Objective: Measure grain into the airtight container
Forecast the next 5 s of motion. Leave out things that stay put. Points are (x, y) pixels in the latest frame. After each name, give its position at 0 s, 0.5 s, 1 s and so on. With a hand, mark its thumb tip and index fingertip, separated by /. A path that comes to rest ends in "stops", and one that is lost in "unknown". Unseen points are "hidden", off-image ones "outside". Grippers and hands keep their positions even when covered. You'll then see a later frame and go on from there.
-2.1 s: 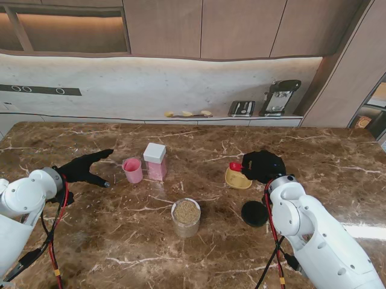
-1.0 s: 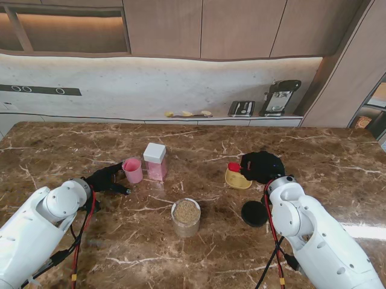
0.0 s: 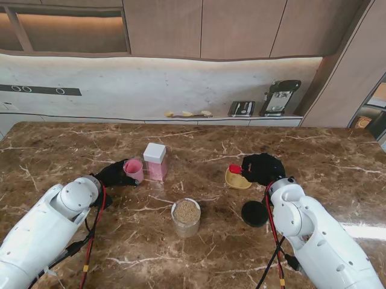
pink cup: (134, 171) (135, 170) (132, 171) (127, 175) (123, 182) (131, 192) (140, 203) (144, 209) (147, 212) stops
red scoop: (247, 171) (249, 172) (249, 174) (248, 174) (245, 174) (240, 180) (231, 189) (222, 196) (214, 203) (211, 204) (208, 204)
left hand: (139, 182)/(130, 160) (142, 180)/(131, 160) (141, 181)/(129, 160) (137, 188)/(123, 164) (133, 197)/(119, 169) (139, 210)/(129, 178) (148, 222)/(140, 188) (152, 228)/(144, 194) (154, 231)/(147, 197) stops
right hand: (241, 173)/(242, 167) (243, 174)/(244, 169) (243, 175)/(243, 169) (242, 175)/(242, 170) (239, 176)/(240, 170) (233, 182)/(234, 175) (224, 191)/(226, 184) (215, 199)/(217, 192) (207, 206)/(208, 199) (204, 208)/(204, 201) (202, 209)/(202, 201)

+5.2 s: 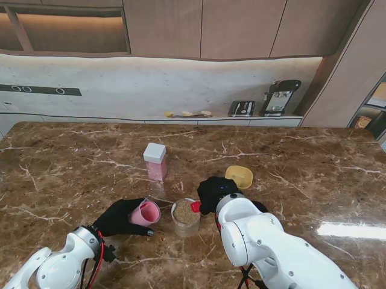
pink cup: (145, 214) (145, 214) (145, 214) (145, 214) (144, 214) (144, 214) (144, 214) (145, 214) (147, 214) (152, 212) (155, 211)
red scoop: (207, 204) (205, 203) (203, 202) (199, 204) (196, 207) (194, 209) (194, 209) (196, 208) (198, 204) (200, 197) (195, 195)
left hand: (153, 233)/(145, 199) (153, 233)/(146, 199) (153, 234)/(146, 199) (153, 234)/(145, 199) (153, 235)/(144, 200) (153, 235)/(144, 200) (153, 235)/(144, 200) (153, 235)/(145, 200) (155, 233)/(148, 198) (159, 232)/(152, 197) (163, 232)/(155, 195)
right hand: (201, 210)/(201, 201) (198, 210)/(199, 200) (196, 211)/(197, 200) (192, 214)/(193, 202) (189, 217)/(190, 204) (188, 218)/(188, 205) (190, 216)/(190, 205) (192, 213)/(194, 205) (195, 209)/(197, 200) (196, 201)/(199, 193) (192, 199)/(194, 190)

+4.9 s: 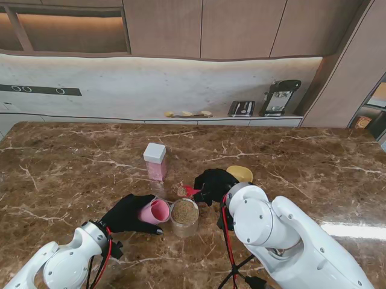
red scoop: (197, 193) (188, 201) (179, 208) (174, 211) stops
right hand: (194, 197)/(196, 188) (185, 207)/(187, 196) (178, 214)/(179, 203) (172, 218)/(173, 206) (171, 218)/(173, 206) (167, 216)/(173, 206) (166, 215)/(172, 205) (166, 215)/(170, 204) stops

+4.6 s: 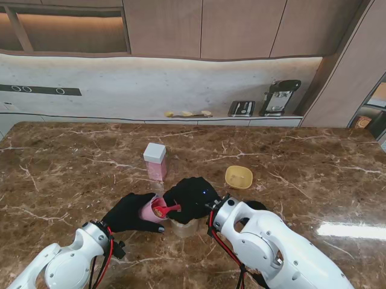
red scoop: (172, 208) (173, 210) (172, 211) (172, 211) (172, 211) (172, 210) (171, 208) (171, 207) (176, 203) (189, 195) (196, 198)
right hand: (168, 214)/(167, 204) (167, 214)/(167, 204) (167, 215)/(167, 205) (167, 215)/(166, 205) (167, 216)/(166, 206) (168, 213)/(166, 204) (168, 211)/(167, 202) (168, 210)/(167, 201) (173, 205)/(173, 197) (186, 195)/(187, 188) (192, 198)/(193, 191)

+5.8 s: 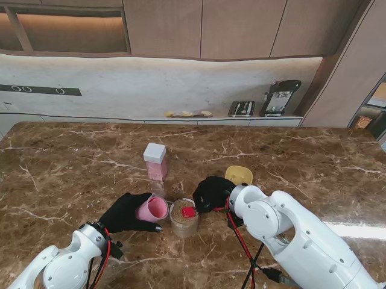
red scoop: (203, 210) (201, 211) (201, 209) (201, 210) (200, 209) (199, 209) (198, 210) stops

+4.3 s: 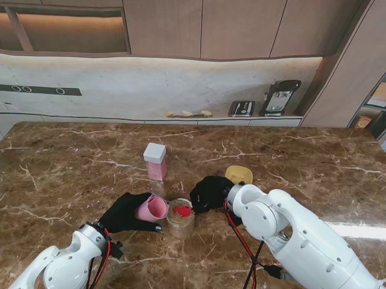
right hand: (195, 211)/(192, 204) (194, 212)/(192, 204) (194, 213)/(191, 204) (193, 212)/(191, 203) (193, 210)/(191, 201) (194, 208)/(191, 199) (192, 208)/(189, 199) (190, 207)/(186, 196) (190, 207)/(186, 196) (189, 211)/(185, 201) (188, 215)/(185, 205)

